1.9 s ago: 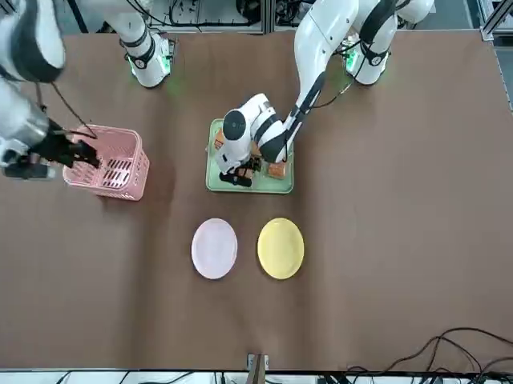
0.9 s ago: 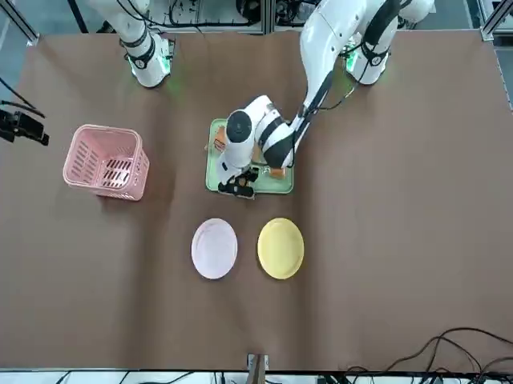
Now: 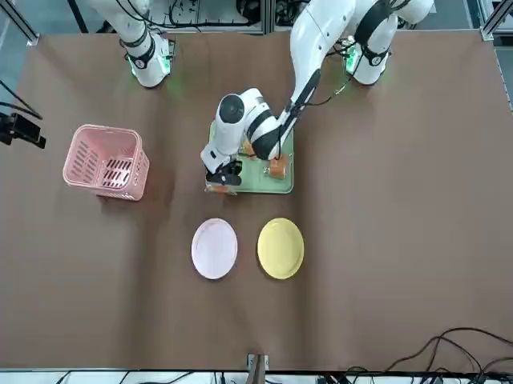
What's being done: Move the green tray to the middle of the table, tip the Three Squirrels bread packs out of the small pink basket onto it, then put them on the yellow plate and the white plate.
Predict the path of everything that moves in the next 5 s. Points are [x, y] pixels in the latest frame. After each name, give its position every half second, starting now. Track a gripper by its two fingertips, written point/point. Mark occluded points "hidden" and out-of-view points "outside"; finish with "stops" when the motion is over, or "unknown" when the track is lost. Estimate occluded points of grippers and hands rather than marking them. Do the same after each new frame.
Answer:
wrapped bread pack: [221, 183] [218, 182] [218, 179] [218, 177] [218, 175] stops
right gripper: [216, 178]/[230, 181] [212, 176]/[227, 178] [212, 174]/[227, 176] [211, 173]/[227, 174] [213, 170]/[230, 172] [225, 165]/[242, 168] [237, 158]/[254, 162] [244, 147]/[261, 154] [245, 144]/[261, 151] stops

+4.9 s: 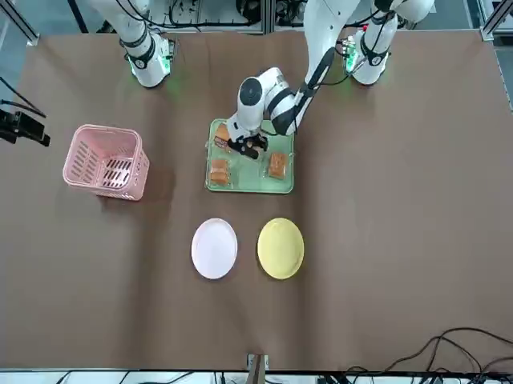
wrapped bread pack: [253, 144] [269, 150] [274, 148] [278, 147] stops
left gripper: [14, 143]/[12, 134] [14, 143]/[12, 134] [14, 143]/[12, 134] [14, 143]/[12, 134] [14, 143]/[12, 134] [14, 143]/[12, 134] [15, 143]/[14, 134] [17, 143]/[15, 134] [26, 147]/[25, 138] [65, 176]/[70, 160] [115, 193]/[124, 178]
right gripper: [245, 143]/[259, 150] [259, 150]/[273, 156] [264, 148]/[277, 153] [268, 147]/[281, 151] [269, 148]/[284, 151] [276, 155]/[293, 158] [315, 187]/[334, 191] [354, 220]/[375, 224] [385, 226]/[409, 230] [392, 201]/[416, 205] [366, 198]/[388, 202]

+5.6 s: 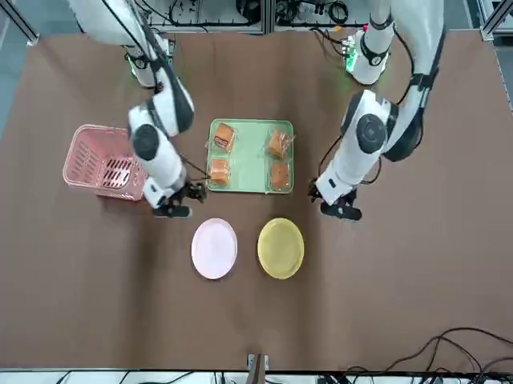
wrapped bread pack: [219, 171] [219, 171] [219, 171] [219, 171] [219, 171] [219, 173] [216, 192] [208, 235] [207, 248] [209, 253] [209, 255]
left gripper: [176, 210]/[189, 197] [192, 196]/[206, 186] [205, 184]/[221, 176] [211, 179]/[227, 171] [212, 176]/[227, 170] [211, 175]/[225, 171] [207, 194]/[221, 189] [197, 236]/[212, 231] [197, 249]/[213, 244] [199, 254]/[215, 250] [195, 252]/[212, 246]
right gripper: [327, 203]/[345, 207] [299, 194]/[317, 195] [276, 185]/[294, 185] [272, 180]/[290, 180] [272, 178]/[288, 179] [273, 180]/[287, 181] [277, 189]/[291, 190] [285, 212]/[300, 211] [284, 227]/[299, 226] [281, 240]/[296, 239] [279, 246]/[294, 245]

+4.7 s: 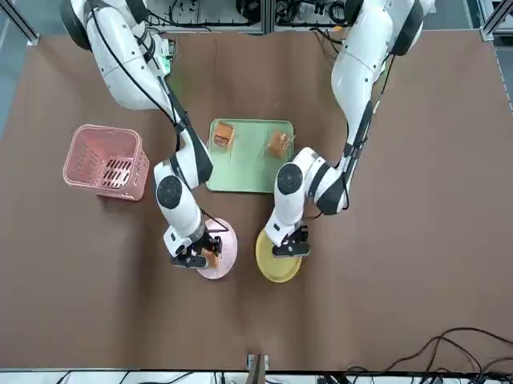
wrapped bread pack with printed label: [224, 135] [224, 135] [224, 135] [224, 135] [224, 135] [224, 137] [224, 139] [225, 139] [225, 143] [225, 159] [212, 204]
wrapped bread pack: [278, 144] [278, 144] [278, 144] [278, 144] [278, 144] [278, 145] [277, 146] [277, 146] [279, 150] [282, 164] [294, 201]
left gripper: [200, 257]/[216, 252] [192, 250]/[210, 242] [185, 242]/[204, 233] [194, 195]/[213, 186] [210, 147]/[228, 139] [213, 143]/[230, 135] [215, 141]/[232, 134] [217, 142]/[232, 135] [218, 145]/[232, 139] [216, 159]/[231, 154] [202, 203]/[217, 197]
right gripper: [280, 246]/[295, 245] [278, 247]/[294, 246] [276, 248]/[293, 246] [277, 236]/[296, 235] [279, 222]/[298, 221] [272, 163]/[291, 165] [269, 140]/[287, 144] [270, 141]/[286, 146] [272, 146]/[286, 151] [276, 158]/[290, 163] [287, 194]/[303, 197]

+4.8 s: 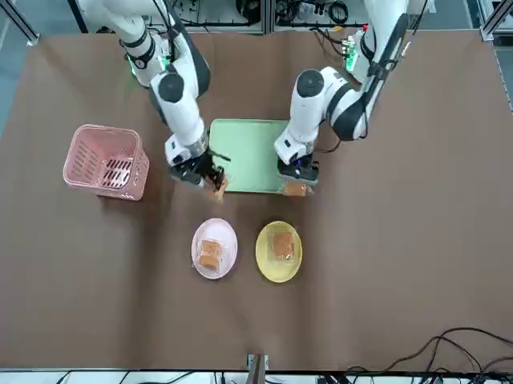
wrapped bread pack with printed label: [216, 187] [207, 228] [202, 250] [207, 253] stops
wrapped bread pack: [296, 186] [291, 222] [290, 235] [286, 238] [288, 242] [293, 248] [290, 247] [288, 249] stops
left gripper: [205, 186]/[220, 180] [196, 229]/[212, 222] [193, 251]/[208, 244] [198, 254]/[213, 248] [200, 254]/[215, 247] [200, 254]/[215, 248] [199, 255]/[216, 249] [198, 256]/[214, 251] [198, 256]/[214, 252] [198, 256]/[214, 252] [175, 249]/[191, 243]
right gripper: [289, 178]/[304, 182] [285, 218]/[301, 220] [285, 230]/[301, 230] [283, 235]/[298, 233] [285, 238]/[301, 235] [291, 244]/[306, 241] [288, 244]/[303, 241] [283, 245]/[298, 243] [280, 247]/[295, 245] stops

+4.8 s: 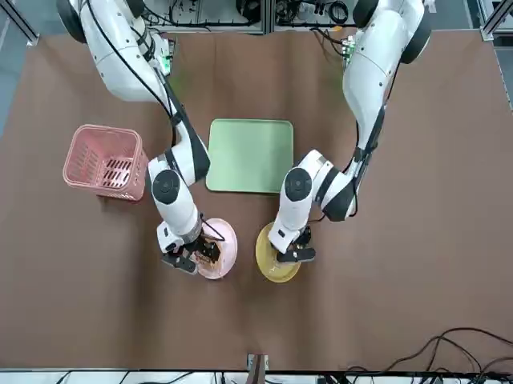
left gripper: [197, 257]/[215, 252] [141, 237]/[154, 230] [85, 217]/[94, 208] [38, 182]/[41, 171] [26, 156]/[25, 145] [31, 155]/[29, 144] [35, 155]/[33, 145] [37, 155]/[35, 145] stops
right gripper: [281, 250]/[297, 248] [280, 249]/[295, 247] [278, 248]/[293, 247] [277, 248]/[293, 246] [277, 248]/[294, 247] [278, 249]/[296, 248] [283, 248]/[302, 246] [291, 245]/[311, 242] [364, 210]/[385, 209] [428, 177]/[447, 174] [450, 153]/[455, 142]

